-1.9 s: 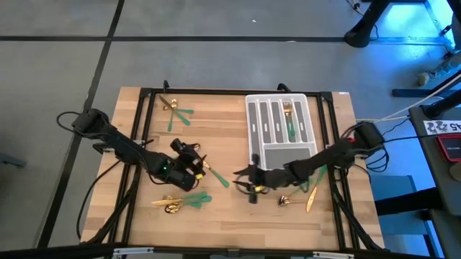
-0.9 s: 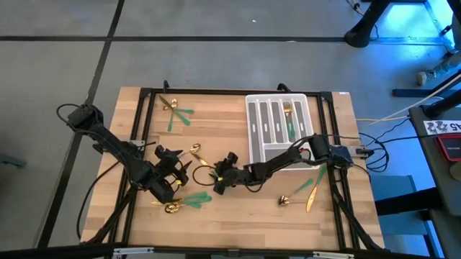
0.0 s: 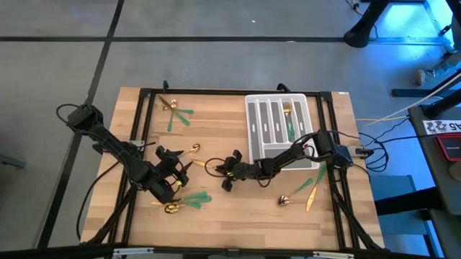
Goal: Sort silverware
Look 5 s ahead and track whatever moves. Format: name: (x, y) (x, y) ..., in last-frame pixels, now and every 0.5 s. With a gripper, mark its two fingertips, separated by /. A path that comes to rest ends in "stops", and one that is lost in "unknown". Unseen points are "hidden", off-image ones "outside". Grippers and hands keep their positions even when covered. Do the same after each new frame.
gold knife with green handle: (212, 169) (210, 172) (210, 173) (212, 174) (214, 175) (214, 178) (213, 179) (212, 179) (211, 179) (206, 179) (203, 180)
robot's left gripper: (185, 151)/(193, 161) (195, 163)/(198, 175) (199, 163)/(202, 175) (200, 170)/(201, 175) (201, 175)/(201, 175) (202, 176)/(202, 176) (200, 175)/(200, 178) (199, 171)/(200, 179) (199, 179)/(199, 180) (201, 181)/(201, 181) (198, 177)/(197, 181)
robot's right gripper: (219, 172)/(220, 171) (216, 175)/(216, 175) (216, 176)/(216, 176) (213, 178)/(213, 173) (216, 182)/(217, 174) (219, 180)/(219, 178) (217, 181)/(217, 181) (215, 179)/(215, 177) (224, 184)/(225, 175) (226, 182)/(226, 178) (221, 184)/(221, 184)

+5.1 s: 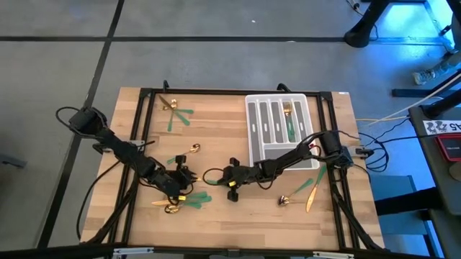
robot's left gripper: (197, 175)/(197, 181) (192, 172)/(192, 181) (190, 175)/(189, 182) (191, 174)/(188, 181) (187, 170)/(183, 175) (187, 162)/(184, 166) (192, 168)/(189, 173) (196, 164)/(193, 169) (199, 167)/(198, 168) (206, 167)/(206, 169) (209, 183)/(208, 184)
robot's right gripper: (221, 184)/(221, 184) (220, 185)/(220, 185) (221, 185)/(221, 185) (223, 186)/(223, 186) (223, 186)/(223, 186) (220, 188)/(220, 188) (219, 188)/(219, 188) (219, 188)/(219, 188) (218, 189)/(218, 188) (218, 188)/(218, 187) (218, 179)/(219, 175)

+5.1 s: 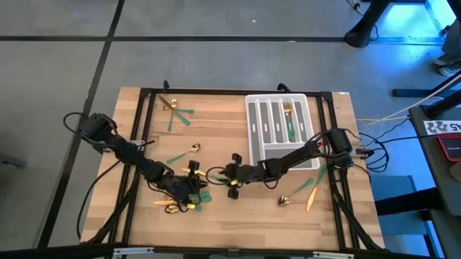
robot's left gripper: (209, 183)/(208, 184) (206, 174)/(206, 175) (205, 176)/(206, 178) (206, 170)/(206, 179) (205, 171)/(205, 177) (205, 174)/(204, 177) (207, 177)/(207, 177) (210, 172)/(210, 172) (200, 176)/(200, 178) (188, 168)/(188, 176) (187, 168)/(186, 176)
robot's right gripper: (216, 181)/(217, 174) (208, 181)/(209, 174) (215, 178)/(216, 174) (217, 178)/(217, 177) (215, 181)/(215, 180) (214, 182)/(214, 182) (214, 180)/(214, 177) (219, 180)/(220, 174) (221, 179)/(221, 179) (221, 180)/(221, 180) (222, 183)/(222, 183)

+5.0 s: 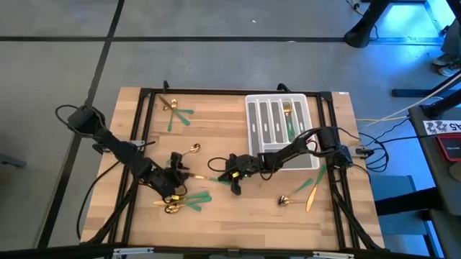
gold knife with green handle: (209, 178) (214, 183) (215, 185) (216, 185) stops
robot's left gripper: (187, 168)/(186, 176) (188, 168)/(186, 175) (192, 172)/(191, 180) (202, 176)/(201, 182) (214, 175)/(213, 181) (217, 182)/(215, 192) (197, 181)/(198, 189) (198, 179)/(199, 187) (199, 181)/(198, 190) (202, 177)/(202, 185) (203, 183)/(202, 184)
robot's right gripper: (222, 183)/(222, 183) (224, 186)/(224, 186) (230, 196)/(230, 193) (228, 192)/(230, 182) (229, 193)/(231, 184) (221, 193)/(223, 183) (211, 193)/(215, 180) (221, 188)/(221, 187) stops

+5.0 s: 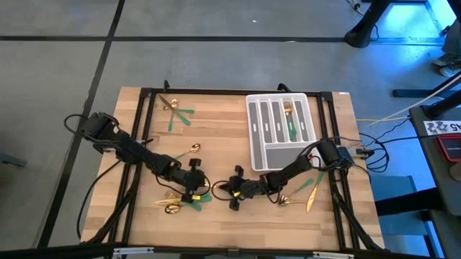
robot's left gripper: (203, 183)/(202, 184) (204, 185)/(204, 185) (204, 185)/(204, 185) (207, 185)/(207, 185) (208, 179)/(207, 186) (212, 168)/(211, 177) (208, 176)/(207, 180) (208, 176)/(207, 178) (207, 178)/(207, 181) stops
robot's right gripper: (218, 188)/(219, 187) (229, 197)/(230, 189) (240, 194)/(242, 188) (242, 192)/(243, 188) (243, 191)/(244, 189) (243, 191)/(244, 189) (243, 190)/(244, 188) (243, 190)/(244, 188) (241, 190)/(242, 187) (228, 197)/(230, 188) (220, 190)/(223, 182)

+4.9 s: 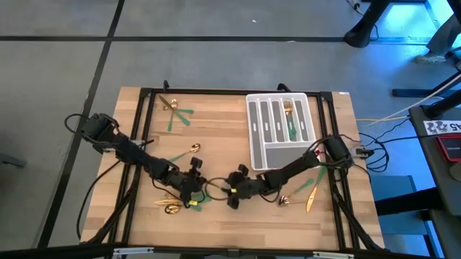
gold knife with green handle: (222, 189) (221, 188) (231, 188) (266, 188) (282, 161) (281, 131) (277, 122) stops
robot's right gripper: (220, 190)/(223, 181) (223, 192)/(224, 188) (226, 192)/(226, 192) (250, 186)/(251, 185) (275, 141)/(275, 140) (288, 122)/(289, 122) (282, 120)/(282, 120) (280, 123)/(281, 123) (278, 125)/(281, 124) (273, 132)/(279, 128) (294, 193)/(293, 185)

